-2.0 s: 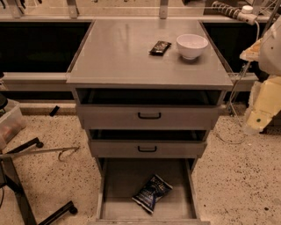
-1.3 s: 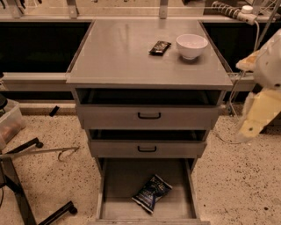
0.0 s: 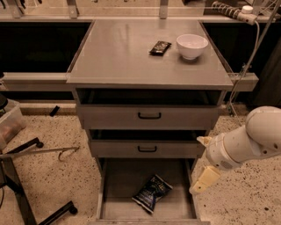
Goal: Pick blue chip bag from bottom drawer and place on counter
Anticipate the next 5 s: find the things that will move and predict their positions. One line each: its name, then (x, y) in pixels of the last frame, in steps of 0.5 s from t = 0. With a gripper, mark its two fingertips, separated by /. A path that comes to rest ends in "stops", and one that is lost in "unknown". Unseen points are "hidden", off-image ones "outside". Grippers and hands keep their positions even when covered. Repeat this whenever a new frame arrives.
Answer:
robot gripper: (191, 192)/(198, 138) (184, 201)/(190, 147) (173, 208)/(180, 161) (166, 211)/(174, 169) (165, 217)/(173, 174) (160, 214)/(169, 174) (155, 211)/(166, 175) (154, 209)/(166, 175) (152, 207)/(164, 175) (149, 206)/(161, 174) (148, 207)/(160, 177)

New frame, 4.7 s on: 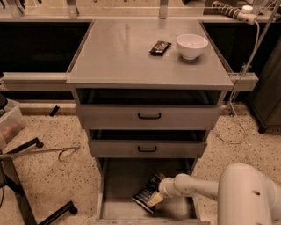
blue chip bag: (152, 193) (152, 193) (152, 193) (150, 194) (149, 195) (153, 190) (154, 187) (154, 180) (148, 163) (137, 146) (133, 141)
robot gripper: (148, 205)/(161, 174) (148, 208)/(160, 178) (148, 210)/(159, 181) (148, 206)/(157, 186) (148, 204)/(157, 187) (153, 202)/(162, 183) (154, 200)/(163, 180) (153, 193)/(164, 173) (149, 177)/(158, 153) (141, 161)/(150, 133) (137, 156)/(147, 127)

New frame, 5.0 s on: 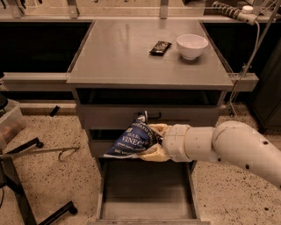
blue chip bag: (133, 141) (125, 113) (118, 84) (111, 55) (104, 25) (101, 43) (100, 52) (101, 55) stops
robot gripper: (137, 156)/(147, 127) (130, 130)/(138, 98) (122, 101)/(132, 69) (115, 71)/(126, 41) (108, 41)/(120, 12) (105, 57)/(115, 31) (104, 66)/(114, 43) (104, 70)/(114, 47) (105, 70)/(115, 47) (104, 72)/(117, 45) (103, 78)/(122, 37)

